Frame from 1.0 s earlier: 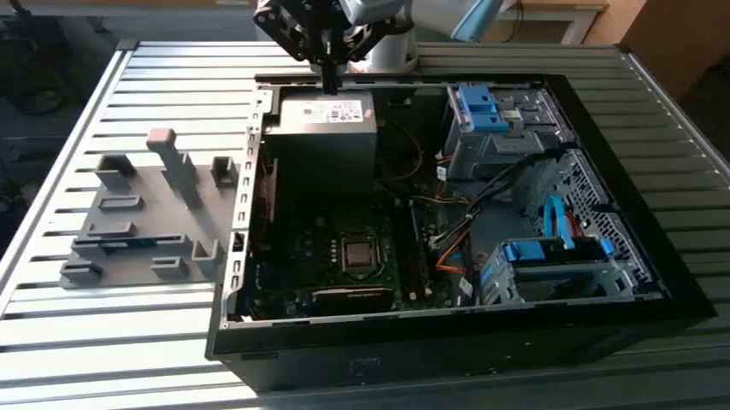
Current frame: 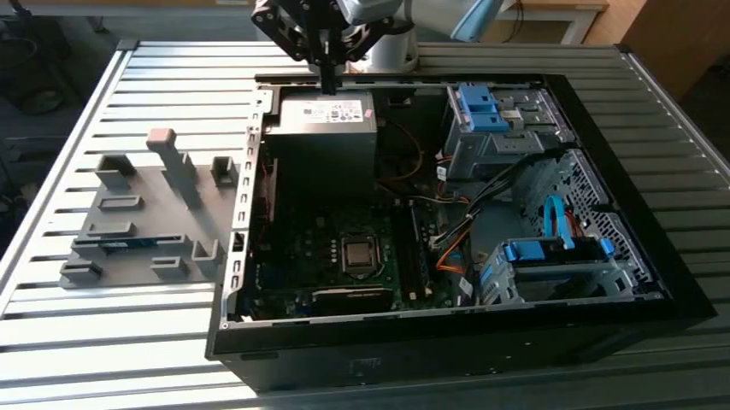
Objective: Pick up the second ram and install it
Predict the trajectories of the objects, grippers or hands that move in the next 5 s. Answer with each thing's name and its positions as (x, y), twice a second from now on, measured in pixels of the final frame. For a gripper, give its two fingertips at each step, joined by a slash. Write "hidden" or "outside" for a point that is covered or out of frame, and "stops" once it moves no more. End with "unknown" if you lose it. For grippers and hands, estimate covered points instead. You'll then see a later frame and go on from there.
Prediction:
gripper: (331, 92)/(330, 92) (329, 92)/(328, 92) (324, 92)/(324, 92) (324, 92)/(324, 92) (323, 92)/(323, 92) (322, 92)/(322, 92) (318, 92)/(318, 92) (305, 93)/(305, 93) (294, 94)/(294, 94) stops

